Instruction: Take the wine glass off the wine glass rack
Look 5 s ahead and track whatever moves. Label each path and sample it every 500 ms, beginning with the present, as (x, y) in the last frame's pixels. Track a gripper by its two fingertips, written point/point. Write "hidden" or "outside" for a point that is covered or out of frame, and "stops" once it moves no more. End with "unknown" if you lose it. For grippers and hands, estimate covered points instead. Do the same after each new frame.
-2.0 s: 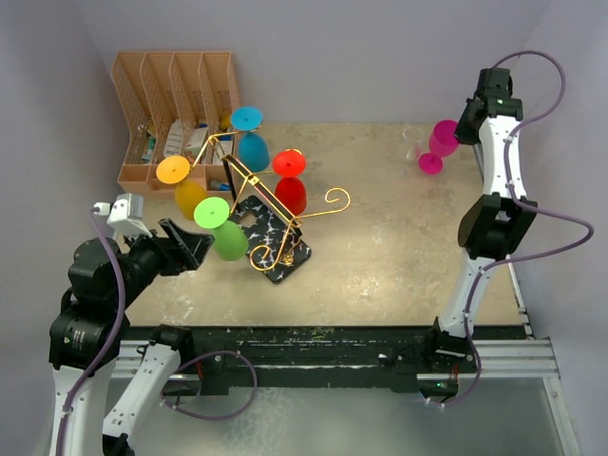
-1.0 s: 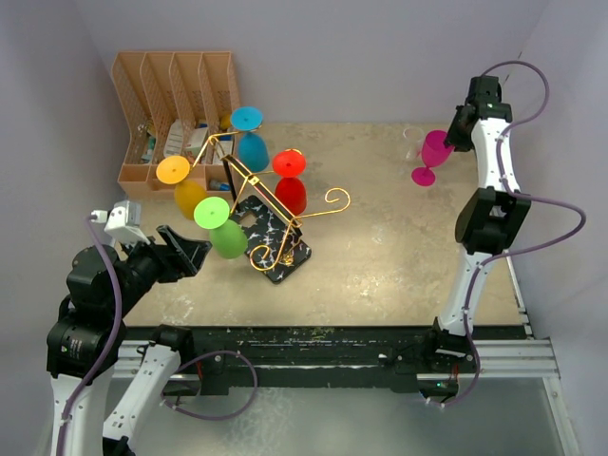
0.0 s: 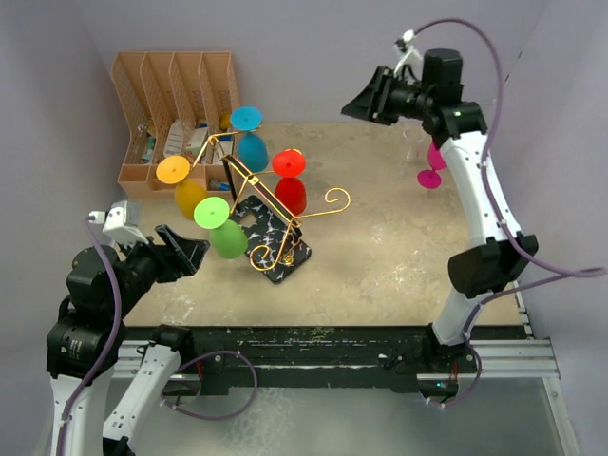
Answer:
red wine glass: (290, 183) (290, 183) (287, 180) (280, 172) (291, 168) (288, 166) (283, 161) (276, 151) (307, 133) (350, 128) (335, 145)
robot's left gripper: (181, 246)/(207, 241) (181, 246)/(207, 242) (181, 246)/(207, 241) (181, 246)/(207, 241) (181, 246)/(206, 241) (180, 245)/(206, 241) (181, 245)/(207, 241) (181, 245)/(207, 240) (186, 244)/(215, 238) (219, 222)/(236, 216) (235, 216)/(238, 207)
robot's right gripper: (342, 111)/(352, 114) (308, 149)/(316, 151) (299, 161)/(306, 163) (299, 164)/(300, 164) (298, 159)/(298, 159) (294, 150)/(294, 150) (291, 155)/(291, 155) (287, 137)/(287, 137) (324, 119)/(324, 119) (342, 156)/(342, 156) (312, 212)/(312, 212)

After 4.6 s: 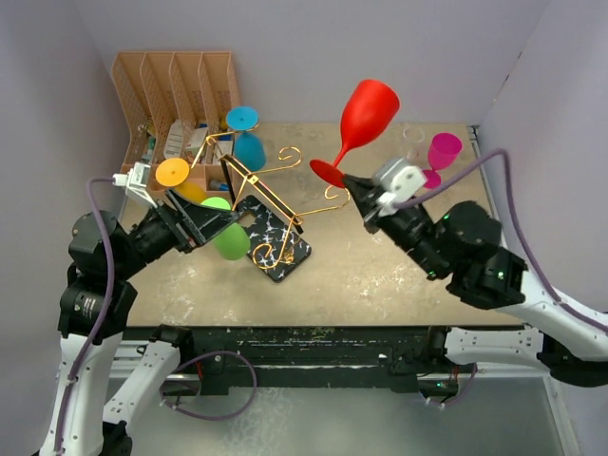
red wine glass: (361, 127) (326, 151) (291, 175) (273, 191) (265, 201) (263, 207) (260, 225) (256, 230) (255, 228) (256, 226) (259, 222)
robot's left gripper: (225, 219)/(237, 212) (241, 218)/(242, 207) (250, 225)/(247, 211) (254, 228)/(251, 219) (253, 227)/(253, 227) (248, 222)/(248, 222) (233, 235)/(233, 235) (216, 238)/(216, 238) (214, 237)/(214, 237) (216, 234)/(216, 234) (217, 231)/(217, 231)
robot's right gripper: (339, 175)/(339, 175) (304, 216)/(304, 216) (281, 236)/(281, 236) (261, 245)/(261, 245) (270, 249)/(277, 241) (340, 226)/(358, 214) (339, 145)/(356, 136) (325, 195)/(338, 181) (295, 204)/(305, 190) (288, 206)/(298, 193) (280, 208)/(280, 208)

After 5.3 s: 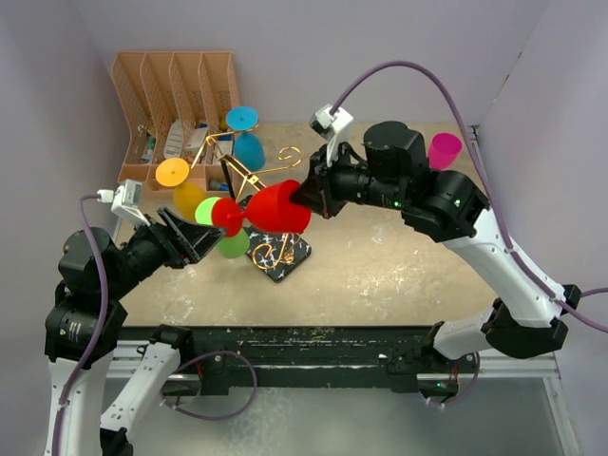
red wine glass: (267, 209) (350, 141) (420, 155) (419, 176) (413, 181) (414, 179) stops
robot's left gripper: (209, 231)/(225, 228) (207, 231)/(225, 228) (206, 230)/(225, 227) (205, 233)/(226, 231) (200, 241)/(222, 239) (194, 246)/(218, 243) (175, 253)/(203, 247) (165, 265)/(195, 254) (156, 266)/(187, 254) stops
robot's right gripper: (292, 193)/(292, 193) (422, 95)/(422, 95) (454, 157)/(454, 157) (439, 180)/(439, 180) (432, 183)/(432, 183) (429, 175)/(434, 176) (436, 152)/(444, 154) (313, 151)/(320, 148) (222, 195)/(231, 190) (220, 197)/(230, 193) (217, 200)/(228, 196)

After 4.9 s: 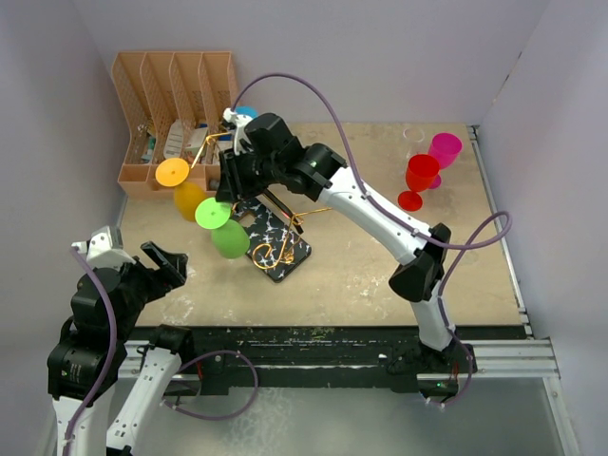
green wine glass: (223, 231) (220, 231) (233, 216) (229, 203) (235, 204) (224, 207) (226, 212) (229, 212) (228, 212) (227, 218) (231, 218)
robot's right gripper: (217, 198)/(228, 194) (215, 210)/(224, 205) (214, 211)/(217, 210) (217, 201)/(217, 201) (224, 197)/(224, 197) (217, 197)/(217, 197) (221, 202)/(221, 202) (224, 201)/(224, 201) (223, 201)/(223, 201) (222, 210)/(222, 210) (227, 212)/(227, 212)

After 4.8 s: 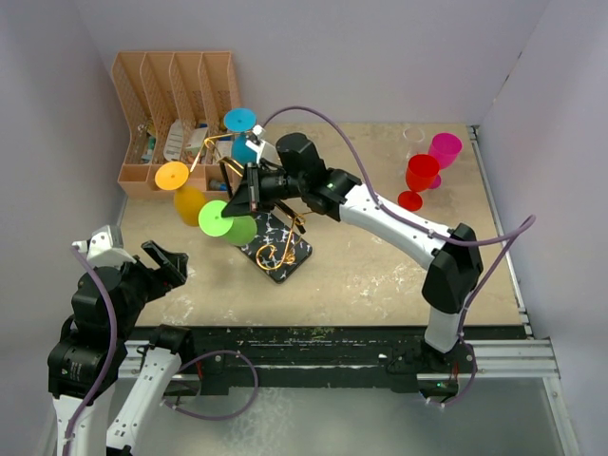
green wine glass: (230, 224) (235, 205) (224, 193) (212, 178) (282, 131) (369, 138) (344, 147) (295, 157) (305, 148) (311, 147) (296, 161)
robot's left gripper: (153, 267)/(185, 255) (153, 267)/(185, 255) (153, 267)/(185, 255) (154, 267)/(185, 254) (160, 263)/(193, 251) (231, 208)/(242, 197) (253, 202)/(254, 185) (256, 204)/(253, 188) (256, 211)/(253, 195) stops
robot's right gripper: (224, 213)/(224, 213) (235, 195)/(235, 195) (217, 183)/(217, 183) (208, 170)/(208, 170) (268, 140)/(268, 140) (362, 174)/(362, 174) (326, 195)/(326, 195) (277, 213)/(277, 213) (282, 206)/(282, 206) (290, 200)/(290, 200) (278, 215)/(278, 215)

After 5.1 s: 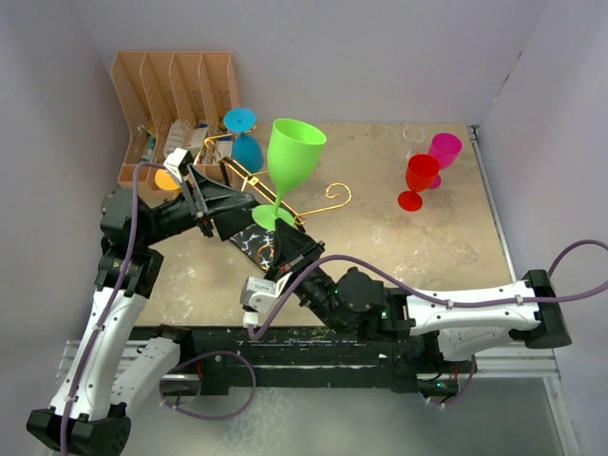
green wine glass: (291, 166) (289, 168) (278, 174) (274, 188) (279, 216) (276, 224) (273, 222) (275, 218) (301, 190) (434, 119) (480, 147)
robot's left gripper: (258, 214)/(252, 196) (256, 208)/(256, 207) (256, 207)/(256, 207) (255, 210)/(255, 210) (241, 218)/(241, 218) (227, 230)/(227, 230) (225, 227)/(225, 227) (226, 224)/(226, 224) (219, 224)/(231, 221) (204, 226)/(221, 223) (174, 232)/(197, 227)
robot's right gripper: (273, 221)/(273, 221) (270, 222)/(270, 222) (282, 236)/(290, 222) (340, 218)/(355, 204) (355, 154)/(369, 146) (331, 177)/(345, 163) (302, 207)/(316, 189) (302, 205)/(302, 204) (322, 172)/(322, 172) (467, 122)/(467, 122) (500, 164)/(500, 164)

